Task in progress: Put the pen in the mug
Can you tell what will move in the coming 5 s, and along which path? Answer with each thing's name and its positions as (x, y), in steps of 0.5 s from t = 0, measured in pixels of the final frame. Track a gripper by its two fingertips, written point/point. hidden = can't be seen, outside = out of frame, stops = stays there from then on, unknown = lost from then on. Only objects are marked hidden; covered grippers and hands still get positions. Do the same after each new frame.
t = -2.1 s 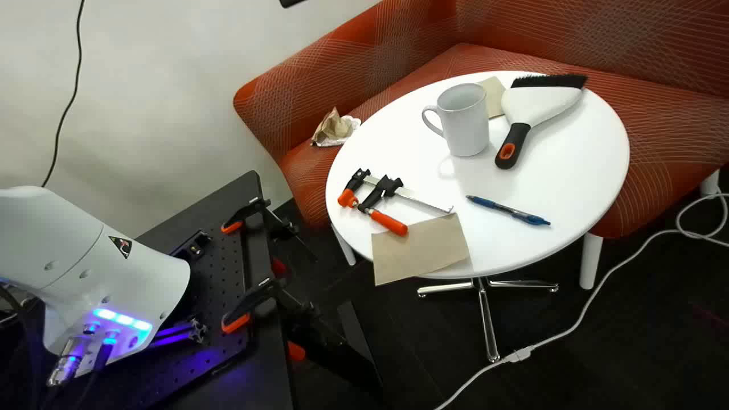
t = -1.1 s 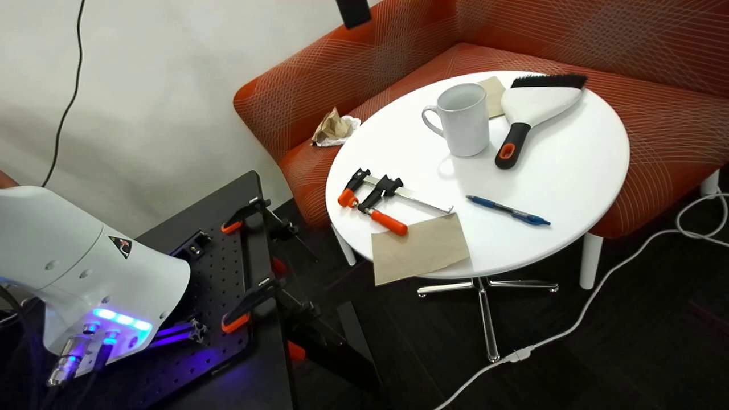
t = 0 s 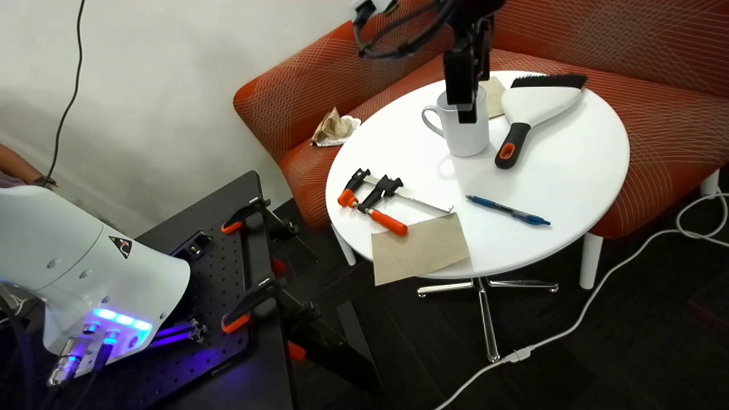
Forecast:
blue pen: (508, 211) (508, 211) (508, 211) (508, 211) (508, 211) (508, 211) (508, 211) (508, 206) (517, 190) (527, 155) (514, 109)
gripper: (471, 119)/(481, 80) (478, 136)/(493, 98) (481, 148)/(498, 109) (497, 181)/(520, 140) (513, 203)/(537, 163) (522, 222)/(548, 184) (528, 233)/(552, 198) (544, 222)/(553, 208) (549, 210)/(552, 205) (568, 172)/(572, 167) (565, 111)/(570, 105)

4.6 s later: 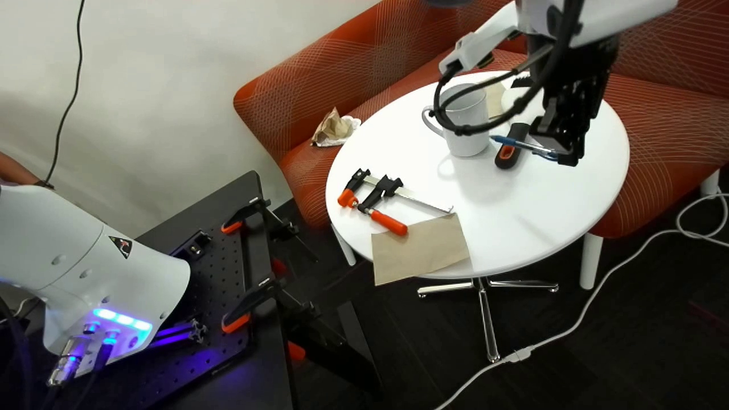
blue pen: (529, 148) (511, 100) (495, 58) (483, 42) (473, 42) (468, 43) (467, 53) (470, 65) (472, 78) (470, 91) (468, 107)
gripper: (571, 162)/(575, 156) (560, 97)/(565, 91) (536, 34)/(539, 29) (517, 12)/(520, 8) (498, 9)/(501, 5) (492, 12)/(494, 9) (490, 22)/(492, 19) (494, 33)/(495, 30) (492, 50)/(493, 48) (486, 64)/(488, 62) (480, 71)/(486, 62)

